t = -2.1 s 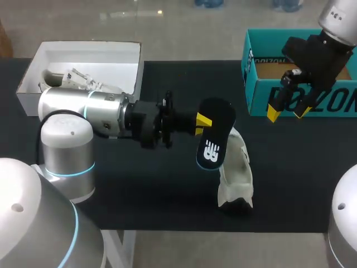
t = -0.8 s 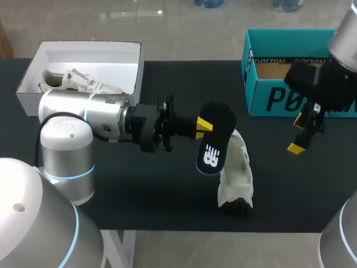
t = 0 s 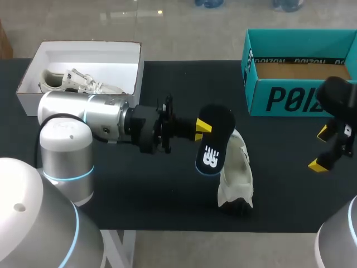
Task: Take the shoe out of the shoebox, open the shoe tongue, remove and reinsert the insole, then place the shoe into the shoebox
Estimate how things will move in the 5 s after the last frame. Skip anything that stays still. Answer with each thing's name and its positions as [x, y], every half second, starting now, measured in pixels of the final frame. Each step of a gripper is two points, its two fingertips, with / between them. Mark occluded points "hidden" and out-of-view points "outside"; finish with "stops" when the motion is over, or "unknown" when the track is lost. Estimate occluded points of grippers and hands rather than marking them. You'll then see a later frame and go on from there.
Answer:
black insole with white logo: [215, 140] [215, 140] [215, 140] [212, 148] [212, 168] [221, 186] [234, 188] [239, 180] [239, 176] [238, 172] [238, 171]
left gripper: [211, 129]/[209, 136] [211, 130]/[209, 136] [211, 130]/[209, 136] [209, 138]/[206, 144] [209, 158]/[206, 164] [219, 178]/[215, 183] [232, 180]/[227, 185] [235, 172]/[232, 177] [236, 168]/[234, 173] [236, 162]/[234, 167] [237, 164]/[234, 168]

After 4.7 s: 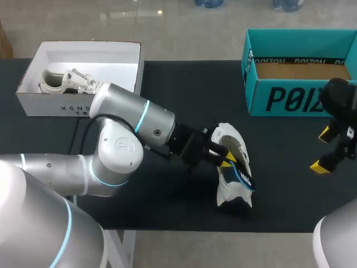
black insole with white logo: [238, 171] [238, 172] [238, 167] [237, 164] [237, 164] [237, 161] [236, 159] [235, 159] [236, 160] [234, 160] [233, 160]
left gripper: [236, 161]/[234, 166] [237, 165]/[235, 169] [236, 162]/[233, 166] [236, 160]/[231, 167] [237, 164]/[232, 172] [236, 164]/[233, 169] [234, 163]/[231, 168] [237, 162]/[228, 174] [239, 168]/[231, 179] [236, 169]/[231, 177] [234, 170]/[230, 175]

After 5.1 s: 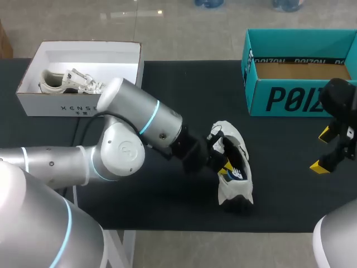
left gripper: [233, 170]/[230, 174] [238, 158]/[223, 173] [242, 150]/[219, 172] [239, 157]/[224, 172] [237, 165]/[229, 172] [235, 172]/[230, 174] [232, 178]/[228, 179] [232, 181]/[228, 182] [236, 182]/[231, 182] [238, 179]/[233, 179] [238, 173]/[233, 173]

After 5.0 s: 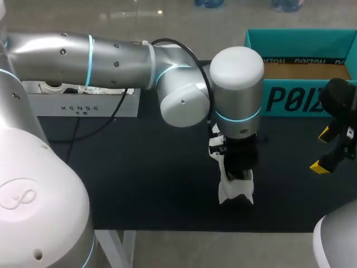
left gripper: [238, 173]/[233, 173] [241, 169]/[228, 168] [245, 165]/[223, 165] [247, 159]/[220, 160] [248, 149]/[220, 149] [245, 137]/[221, 138] [242, 130]/[218, 144] [242, 129]/[218, 145] [238, 133]/[218, 156] [234, 138]/[218, 171] [233, 139]/[223, 174]
right gripper: [312, 169]/[320, 138] [312, 169]/[320, 138] [312, 169]/[320, 138] [312, 169]/[320, 138] [312, 169]/[320, 138] [312, 169]/[320, 138] [312, 169]/[320, 138] [326, 167]/[336, 136] [332, 170]/[343, 139] [337, 174]/[348, 143] [337, 175]/[348, 143]

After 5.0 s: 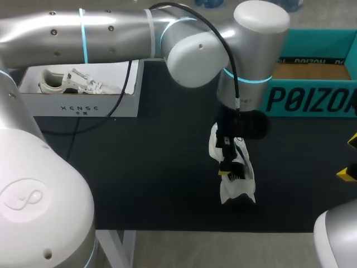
black insole with white logo: [232, 162] [232, 162] [232, 162] [232, 162] [232, 162] [232, 162] [217, 164] [215, 145] [204, 114] [195, 89] [195, 89]
white sneaker with black logo: [233, 164] [233, 164] [233, 164] [233, 164] [233, 164] [233, 164] [216, 162] [216, 147] [204, 115] [195, 88] [195, 88]
left gripper: [233, 139]/[223, 174] [242, 162]/[235, 198] [241, 171]/[235, 208] [244, 173]/[239, 209] [245, 175]/[242, 207] [244, 183]/[242, 200] [242, 188]/[240, 193] [234, 168]/[233, 173] [214, 137]/[213, 141] [199, 112]/[197, 116] [199, 112]/[197, 116]

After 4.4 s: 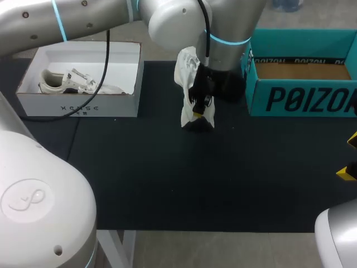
black insole with white logo: [195, 89] [195, 89] [196, 89] [196, 89] hidden hidden [174, 39] [163, 38] [145, 35] [126, 32] [114, 30]
white sneaker with black logo: [195, 88] [195, 88] [196, 88] [196, 88] [194, 60] [185, 35] [179, 36] [165, 35] [147, 31] [128, 28] [115, 26]
left gripper: [199, 112]/[197, 116] [199, 112]/[197, 116] [199, 112]/[198, 116] [200, 112]/[198, 116] [191, 87]/[189, 90] [168, 58]/[165, 61] [147, 53]/[143, 55] [126, 43]/[122, 44] [104, 29]/[99, 31] [81, 16]/[77, 17] [69, 11]/[64, 12]

